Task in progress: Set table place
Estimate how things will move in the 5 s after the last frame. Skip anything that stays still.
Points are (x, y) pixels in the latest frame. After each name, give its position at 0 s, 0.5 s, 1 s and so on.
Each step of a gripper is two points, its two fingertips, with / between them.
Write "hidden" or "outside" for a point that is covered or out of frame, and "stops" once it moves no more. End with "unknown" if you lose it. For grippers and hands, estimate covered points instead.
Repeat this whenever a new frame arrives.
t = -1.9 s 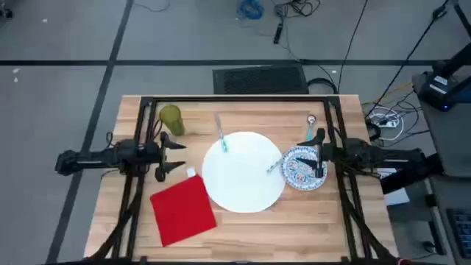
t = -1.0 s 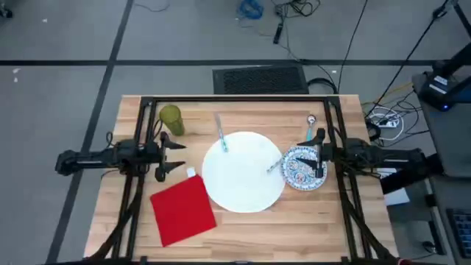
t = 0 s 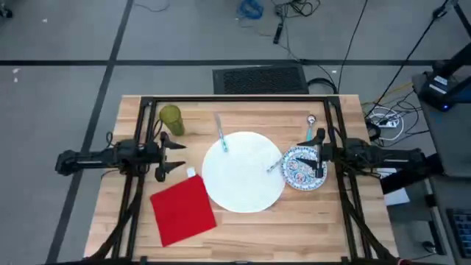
left gripper: (186, 147)/(185, 163) (183, 142)/(183, 158) (180, 137)/(180, 153) (161, 116)/(160, 134) (133, 88)/(135, 106) (141, 86)/(143, 103) (148, 87)/(150, 103) (154, 91)/(155, 105) (165, 113)/(169, 127) (175, 135)/(178, 149) (177, 140)/(181, 154)
right gripper: (297, 144)/(296, 158) (297, 143)/(297, 157) (298, 142)/(298, 155) (327, 112)/(326, 128) (336, 84)/(335, 100) (323, 80)/(321, 96) (316, 81)/(315, 96) (310, 89)/(306, 103) (315, 121)/(313, 131) (298, 134)/(300, 143) (296, 140)/(299, 148)

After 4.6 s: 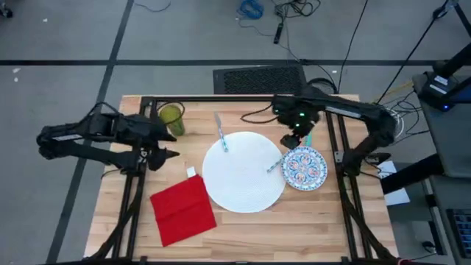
blue patterned plate: (304, 169) (304, 169) (304, 169) (304, 169) (305, 173) (307, 177) (298, 179) (272, 174) (246, 167) (241, 169) (243, 170)
right gripper: (294, 136)/(297, 146) (296, 141)/(300, 148) (299, 146)/(302, 150) (301, 150)/(304, 153) (304, 153)/(307, 155) (306, 156)/(309, 157) (303, 157)/(305, 159) (283, 154)/(286, 156) (261, 151)/(264, 153) (256, 154)/(259, 156) (257, 155)/(260, 157)

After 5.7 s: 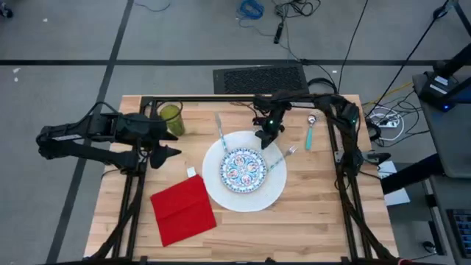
left gripper: (178, 139)/(182, 152) (179, 138)/(183, 151) (180, 143)/(184, 156) (182, 154)/(183, 167) (188, 160)/(187, 172) (191, 168)/(188, 180) (193, 174)/(190, 185) (193, 175)/(191, 187) (193, 177)/(191, 186) (192, 180)/(192, 185) (191, 182)/(191, 184)
right gripper: (261, 145)/(264, 149) (273, 141)/(277, 149) (265, 153)/(269, 162) (266, 161)/(271, 172) (268, 170)/(274, 182) stops

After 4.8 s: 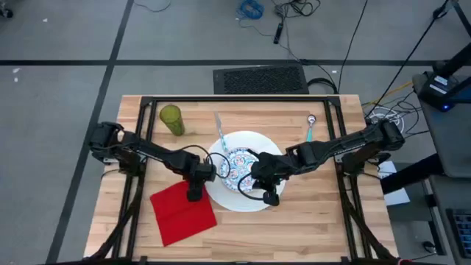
red cloth napkin: (183, 211) (180, 213) (180, 210) (174, 195) (183, 165) (187, 137) (188, 152) (189, 176) (189, 201) (189, 207) (188, 209)
left gripper: (193, 182)/(192, 185) (189, 181)/(188, 184) (184, 177)/(183, 180) (175, 168)/(174, 171) (179, 148)/(178, 151) (186, 135)/(185, 138) (186, 150)/(186, 153) (185, 172)/(184, 175) (184, 194)/(183, 197) (190, 202)/(188, 205) (197, 205)/(195, 208)

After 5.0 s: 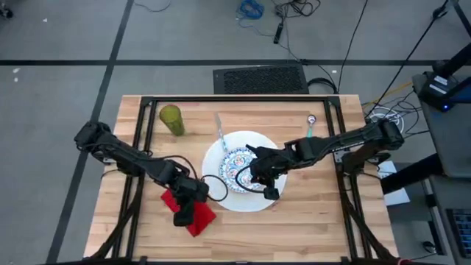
red cloth napkin: (188, 209) (188, 209) (188, 209) (189, 209) (189, 207) (190, 206) (193, 198) (189, 183) (196, 159) (194, 169) (194, 170)
left gripper: (197, 205)/(195, 208) (193, 192)/(186, 199) (187, 186)/(179, 193) (188, 185)/(180, 192) (189, 188)/(183, 193) (189, 192)/(186, 194) (189, 189)/(186, 190) (187, 177)/(185, 179) (194, 160)/(194, 163) (193, 170)/(192, 173) (194, 172)/(193, 175)

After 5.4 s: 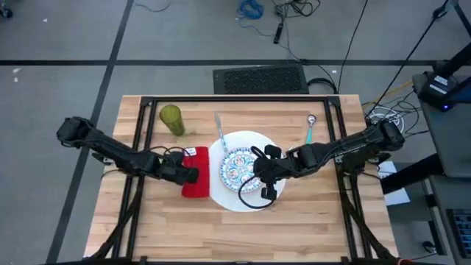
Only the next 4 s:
left gripper: (194, 174)/(194, 177) (194, 173)/(193, 178) (194, 169)/(190, 179) (190, 163)/(186, 174) (191, 155)/(187, 167) (192, 150)/(188, 162) (195, 146)/(191, 158) (192, 152)/(187, 164) (191, 174)/(185, 185)

